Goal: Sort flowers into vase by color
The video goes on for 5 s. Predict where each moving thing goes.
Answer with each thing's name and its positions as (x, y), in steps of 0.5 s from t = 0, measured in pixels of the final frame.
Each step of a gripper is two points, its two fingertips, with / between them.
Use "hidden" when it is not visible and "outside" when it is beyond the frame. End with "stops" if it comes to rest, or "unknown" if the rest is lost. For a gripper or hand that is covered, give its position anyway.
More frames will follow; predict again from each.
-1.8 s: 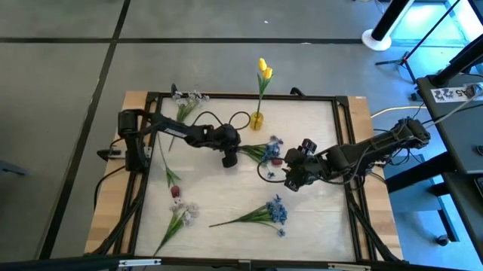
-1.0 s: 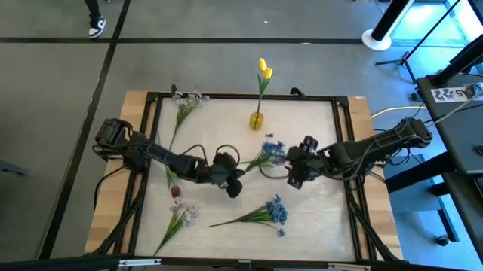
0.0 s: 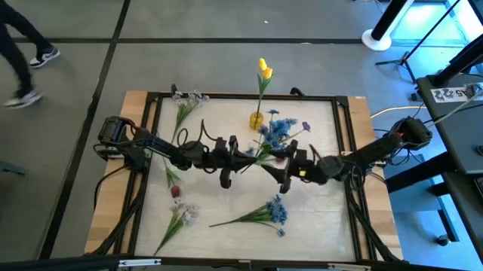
blue flower bunch: (274, 138) (273, 135) (272, 132) (262, 152) stops
white flower bunch: (186, 109) (186, 109) (186, 109) (186, 109) (186, 109) (187, 109) (197, 113) (226, 124) (230, 136) (233, 143) (238, 140)
robot's left gripper: (256, 160)/(256, 160) (246, 149)/(246, 149) (248, 145)/(248, 145) (227, 147)/(229, 152) (187, 110)/(192, 112) (177, 114)/(183, 116) (194, 113)/(195, 113) (224, 135)/(224, 136) (231, 147)/(231, 148) stops
robot's right gripper: (262, 165)/(265, 152) (268, 170)/(274, 158) (262, 162)/(267, 151) (262, 154)/(268, 143) (262, 155)/(268, 143) (264, 155)/(269, 144) (268, 157)/(273, 145) (254, 155)/(257, 141) (232, 154)/(233, 140) (229, 149)/(230, 139) (229, 145)/(229, 145)

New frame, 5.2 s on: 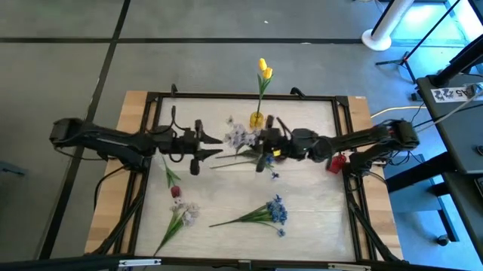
white flower bunch: (241, 138) (267, 94) (265, 86) (264, 90) (268, 95) (272, 98) (272, 97) (274, 98) stops
white flower bunch: (179, 221) (179, 221) (179, 221) (179, 221) (179, 221) (179, 221) (180, 221) (213, 192) (247, 162) (254, 152) (255, 146)
robot's left gripper: (224, 143)/(223, 150) (209, 146)/(210, 153) (204, 146)/(205, 153) (178, 167)/(180, 173) (165, 200)/(167, 205) (167, 223)/(170, 228) (174, 225)/(176, 230) (209, 205)/(209, 206) (245, 171)/(245, 171) (254, 159)/(254, 160) (254, 156)/(254, 158)
robot's right gripper: (238, 137)/(238, 136) (270, 90)/(270, 90) (265, 88)/(266, 87) (260, 96)/(268, 90) (262, 101)/(275, 88) (276, 97)/(291, 84) (271, 111)/(285, 95) (281, 141)/(292, 121) (287, 162)/(294, 143) (256, 162)/(263, 143) (246, 153)/(248, 146)

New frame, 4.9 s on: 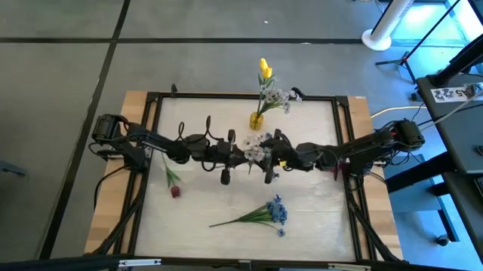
blue flower bunch: (262, 152) (262, 152) (262, 152) (262, 152) (262, 152) (262, 152) (262, 152) (262, 152) (266, 151) (264, 171) (265, 169)
white flower bunch: (254, 150) (257, 129) (262, 101) (261, 95) (259, 98) (259, 103) (260, 108) stops
robot's left gripper: (254, 158)/(254, 159) (239, 146)/(238, 154) (211, 150)/(211, 156) (210, 151)/(211, 157) (215, 149)/(216, 155) (229, 151)/(230, 157) (236, 152)/(237, 158) (242, 151)/(243, 156) (247, 155)/(247, 156) (244, 173)/(244, 173) (249, 176)/(249, 176)
robot's right gripper: (246, 155)/(249, 144) (249, 134)/(249, 133) (258, 96)/(258, 96) (256, 95)/(257, 95) (253, 100)/(258, 95) (258, 107)/(268, 94) (268, 108)/(278, 92) (275, 117)/(286, 98) (295, 155)/(305, 136) (281, 207)/(285, 188) (252, 191)/(254, 168)

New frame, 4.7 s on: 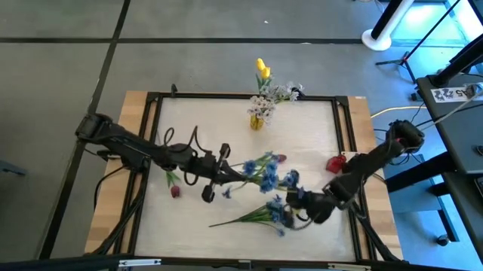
blue flower bunch: (263, 176) (267, 165) (282, 157) (315, 146) (341, 132) (347, 128) (344, 139) (341, 150) (338, 156) stops
robot's left gripper: (244, 179)/(244, 179) (250, 171)/(250, 171) (249, 165)/(248, 169) (220, 176)/(218, 183) (221, 173)/(219, 180) (222, 171)/(221, 178) (241, 171)/(241, 177) (253, 164)/(254, 172) (256, 157)/(257, 164) (252, 162)/(252, 163) (254, 162)/(255, 163)
robot's right gripper: (266, 206)/(269, 186) (247, 177)/(250, 159) (250, 164)/(250, 163) (311, 144)/(312, 144) (339, 136)/(340, 135) (338, 138)/(338, 137) (338, 152)/(340, 146) (345, 160)/(348, 150) (345, 161)/(347, 152) (350, 164)/(353, 156) (353, 166)/(352, 158)

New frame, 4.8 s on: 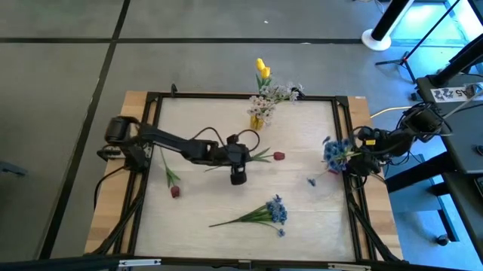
red tulip: (255, 159) (262, 160) (269, 160) (276, 161) (291, 156) (348, 130) (394, 114) (369, 128) (350, 139) (342, 139) (340, 138)
robot's left gripper: (251, 159)/(251, 159) (264, 173)/(263, 173) (270, 167)/(270, 167) (270, 165)/(270, 165) (264, 167)/(262, 174) (254, 175)/(252, 183) (261, 175)/(260, 182) (264, 176)/(264, 182) (264, 168)/(264, 175) (256, 161)/(256, 168) (251, 158)/(251, 164)
robot's right gripper: (350, 166)/(352, 158) (349, 167)/(342, 156) (290, 173)/(292, 155) (277, 167)/(278, 157) (289, 155)/(289, 154) (347, 120)/(347, 120) (394, 113)/(394, 113) (360, 135)/(360, 135) (351, 136)/(351, 136) (338, 137)/(338, 137) (339, 128)/(339, 128)

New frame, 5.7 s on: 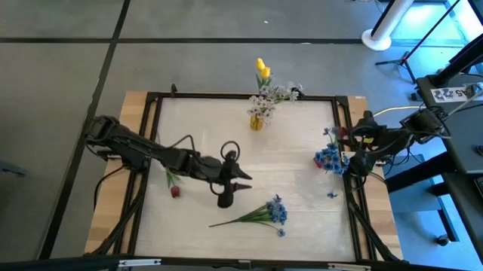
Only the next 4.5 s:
red tulip: (337, 139) (323, 134) stops
blue flower bunch: (263, 215) (263, 215) (263, 212) (270, 194) (285, 165) (287, 158) (285, 159) (308, 147) (394, 93) (397, 87)
robot's left gripper: (252, 180)/(251, 187) (251, 204)/(250, 213) (254, 214)/(254, 223) (252, 192)/(253, 194) (270, 168)/(270, 170) (272, 163)/(272, 165) (271, 165)/(272, 167) (247, 172)/(247, 182) (239, 181)/(239, 190) (239, 178)/(239, 187)
robot's right gripper: (337, 141)/(339, 134) (348, 138)/(351, 122) (347, 136)/(351, 122) (343, 132)/(345, 115) (315, 155)/(316, 135) (281, 170)/(283, 150) (273, 163)/(274, 158) (296, 153)/(296, 152) (377, 105)/(377, 104) (380, 87)/(380, 87)

